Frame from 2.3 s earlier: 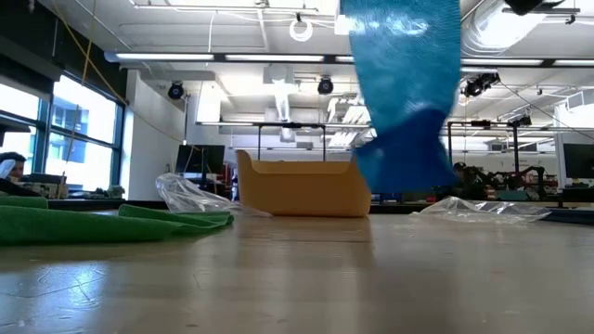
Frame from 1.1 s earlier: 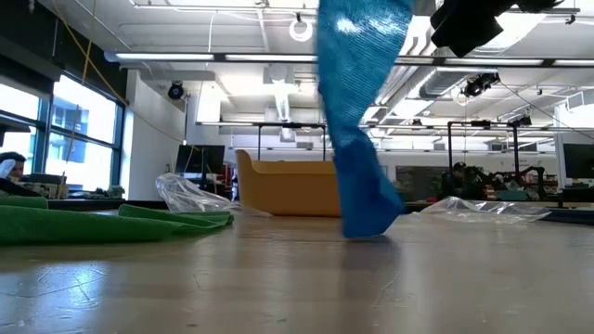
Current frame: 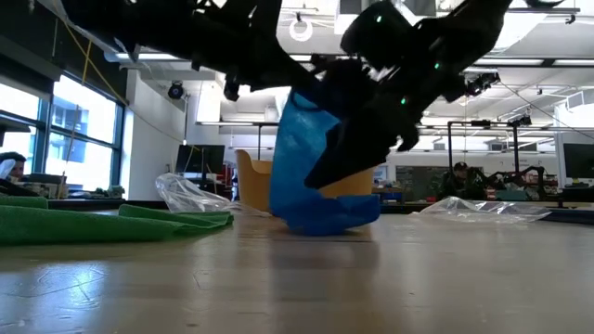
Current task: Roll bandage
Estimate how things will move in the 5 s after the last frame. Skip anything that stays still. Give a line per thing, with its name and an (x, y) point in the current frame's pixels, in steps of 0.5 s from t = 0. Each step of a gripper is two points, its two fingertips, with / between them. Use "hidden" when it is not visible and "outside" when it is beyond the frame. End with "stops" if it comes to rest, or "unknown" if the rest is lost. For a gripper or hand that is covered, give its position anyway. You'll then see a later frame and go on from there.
blue bandage: (314, 176) (312, 183) (336, 148) (349, 113) (356, 172) (342, 191) (326, 188) (328, 178) (356, 129) (403, 74) (400, 111)
robot's left gripper: (309, 80)/(309, 79) (300, 91)/(300, 90) (278, 120)/(278, 120) (244, 149)/(244, 149) (263, 136)/(263, 136) (291, 104)/(292, 104) (291, 102)/(292, 102) (286, 103)/(287, 103) (237, 81)/(237, 81) (228, 93)/(229, 93) (250, 131)/(251, 131)
robot's right gripper: (310, 189)/(306, 188) (316, 230)/(315, 229) (361, 132)/(360, 132) (455, 27)/(455, 27) (457, 121)/(457, 121) (415, 200)/(408, 197) (487, 196)/(442, 188) (442, 256)/(426, 249) (479, 148)/(479, 148) outside outside

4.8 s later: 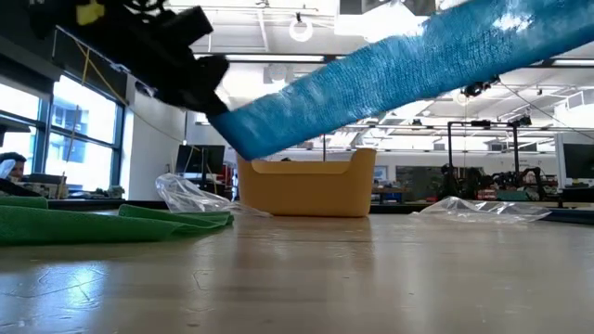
blue bandage: (394, 76) (408, 162) (390, 129) (384, 110) (387, 99) (455, 14) (416, 56) (423, 92) (442, 126) (460, 160) (430, 166)
robot's left gripper: (227, 114)/(227, 114) (265, 179)/(265, 179) (289, 195)/(289, 195) (293, 182)/(293, 182) (327, 134)/(327, 134) outside outside outside outside outside outside
robot's right gripper: outside (505, 39)/(505, 39) outside outside outside (340, 27)/(340, 27) (370, 116)/(368, 116) (428, 43)/(409, 52) outside outside outside

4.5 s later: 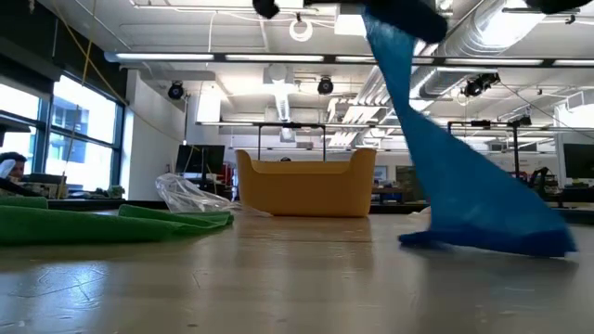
blue bandage: (460, 160) (430, 166) (400, 172) (375, 176) (368, 176) (441, 167) (436, 135) (407, 97) (450, 9) (410, 45) (376, 116)
robot's left gripper: outside outside (390, 2)/(391, 2) (356, 36)/(356, 36) (351, 47)/(351, 47) (328, 89)/(329, 88) (318, 130)/(319, 130) (366, 106)/(367, 105) outside outside outside
robot's right gripper: outside outside outside outside/(580, 191) (522, 281)/(472, 261) outside outside outside outside (360, 104)/(359, 104) (408, 75)/(399, 72)

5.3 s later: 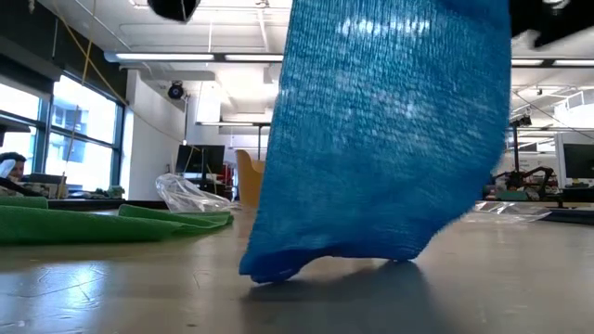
blue bandage: (382, 121) (379, 121) (385, 121) (389, 121) (386, 121) (394, 119) (391, 122) (406, 109) (505, 58) (539, 31) hidden
robot's right gripper: (539, 46)/(500, 49) outside outside outside outside outside outside outside outside outside outside

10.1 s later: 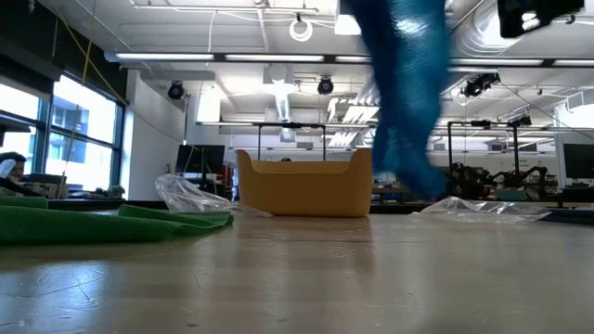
blue bandage: (407, 83) (405, 129) (403, 174) (400, 211) (393, 212) (383, 208) (375, 206) (390, 212) (436, 195) (436, 170) (444, 143)
robot's left gripper: outside outside outside (356, 184)/(358, 183) (347, 184)/(350, 182) (325, 186)/(328, 185) (326, 172)/(329, 171) (316, 181)/(319, 179) (295, 187)/(298, 185) (296, 196)/(299, 195) (293, 201)/(312, 195)
robot's right gripper: outside outside outside outside (461, 211)/(434, 211) outside/(583, 218) (449, 220)/(425, 221) (478, 245)/(475, 245) outside outside outside

